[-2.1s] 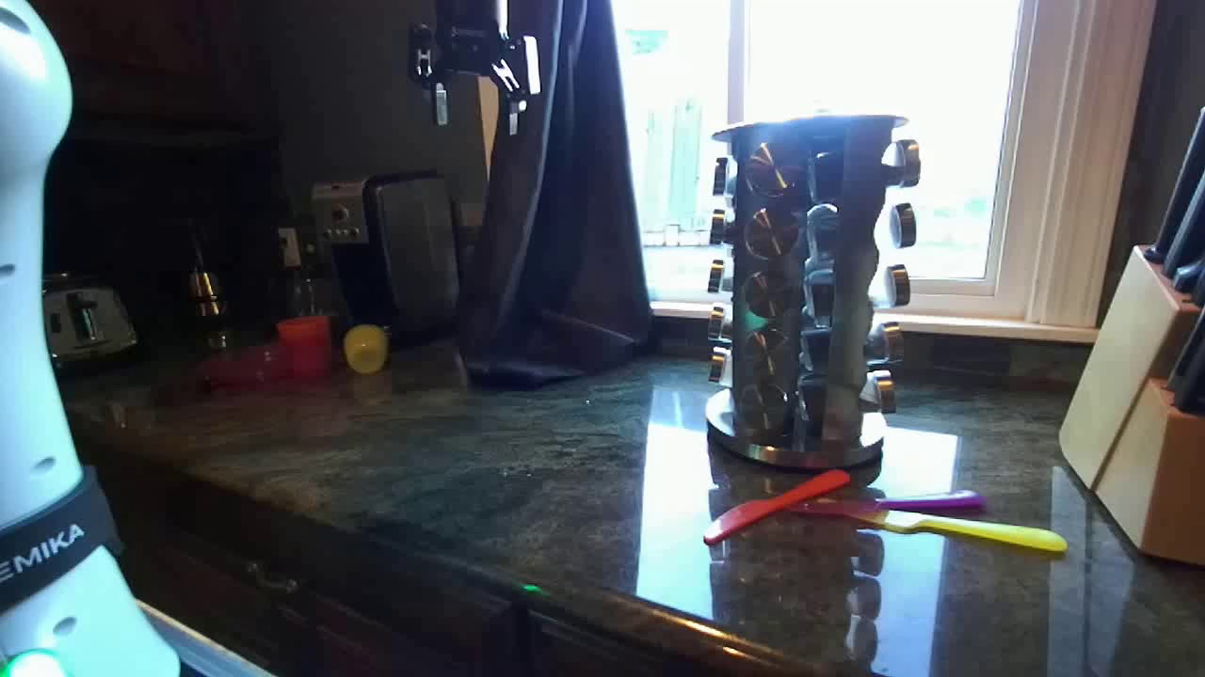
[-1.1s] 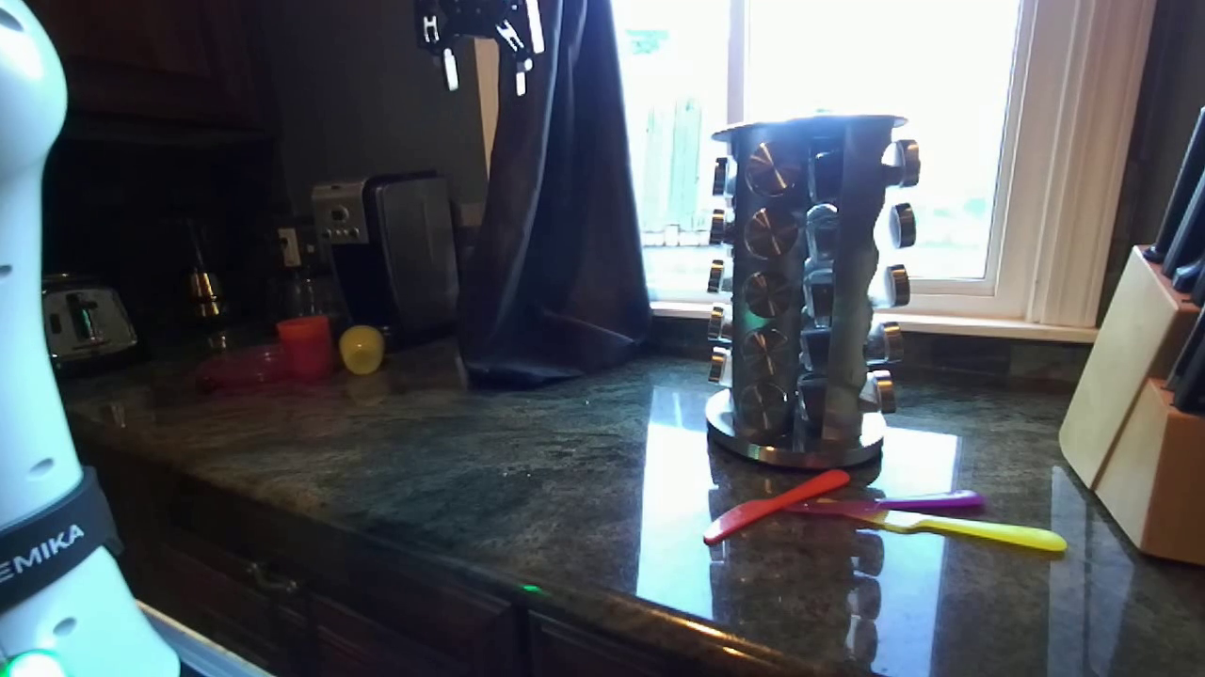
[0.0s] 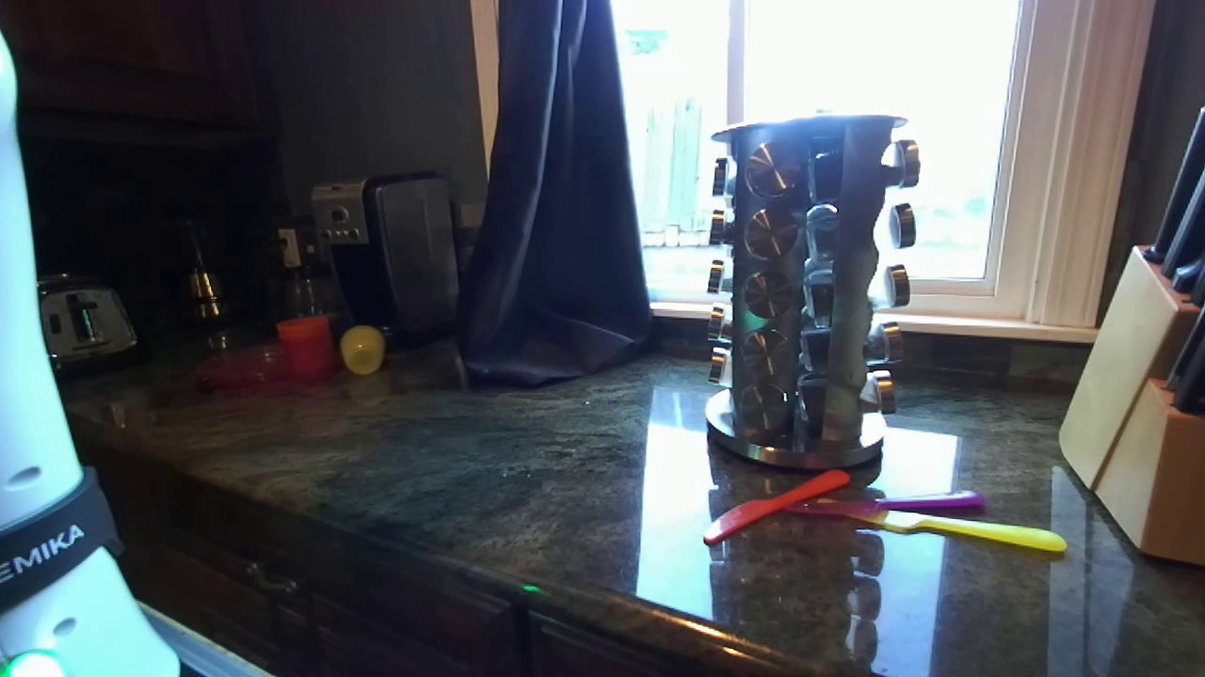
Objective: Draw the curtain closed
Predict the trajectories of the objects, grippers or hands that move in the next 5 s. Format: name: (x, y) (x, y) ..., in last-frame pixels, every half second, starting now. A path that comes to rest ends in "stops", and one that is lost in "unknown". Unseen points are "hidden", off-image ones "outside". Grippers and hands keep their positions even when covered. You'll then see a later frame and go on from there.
dark purple curtain: (557, 203) (557, 203) (557, 203) (557, 203) (558, 203) (559, 203) (562, 203) (566, 197) (575, 188) (595, 185) (614, 188)

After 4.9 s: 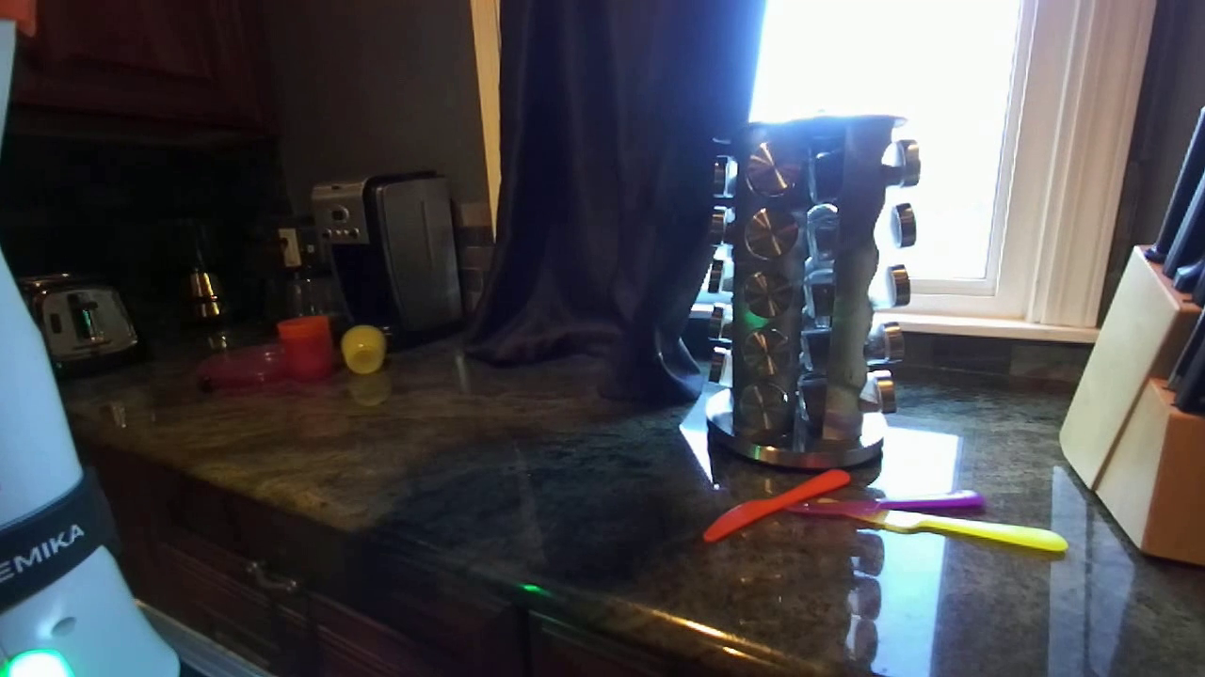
dark purple curtain: (614, 188) (621, 188) (638, 188) (656, 188) (669, 188) (672, 188) (669, 188) (670, 187) (696, 183) (719, 181) (734, 181)

